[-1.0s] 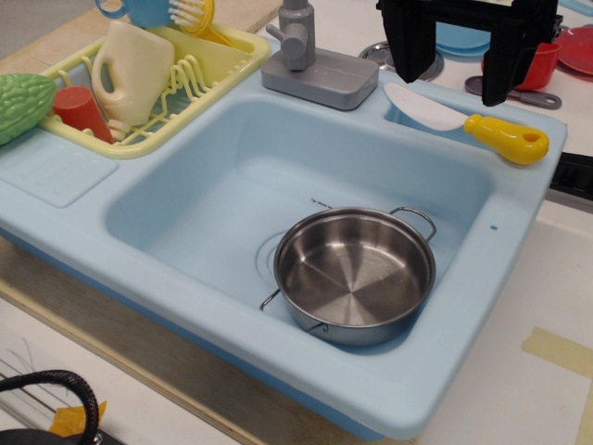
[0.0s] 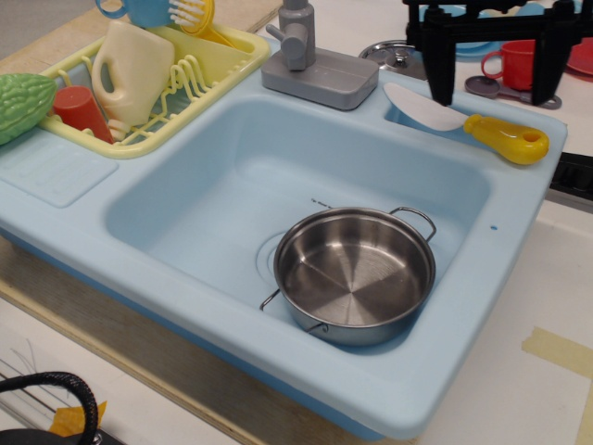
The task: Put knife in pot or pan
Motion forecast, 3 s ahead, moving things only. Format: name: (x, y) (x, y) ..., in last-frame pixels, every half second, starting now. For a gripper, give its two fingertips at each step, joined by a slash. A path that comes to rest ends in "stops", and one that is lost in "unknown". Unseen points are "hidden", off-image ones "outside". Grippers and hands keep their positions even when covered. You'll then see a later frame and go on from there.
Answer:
toy knife with yellow handle: (471, 123) (471, 123) (474, 121) (487, 118) (478, 129) (451, 130) (402, 176)
black robot gripper: (443, 104)/(540, 104) (450, 132)/(542, 126) (465, 138)/(553, 131) (478, 151)/(539, 145) (468, 167)/(524, 163) (430, 170)/(490, 169) (364, 221)/(421, 234)

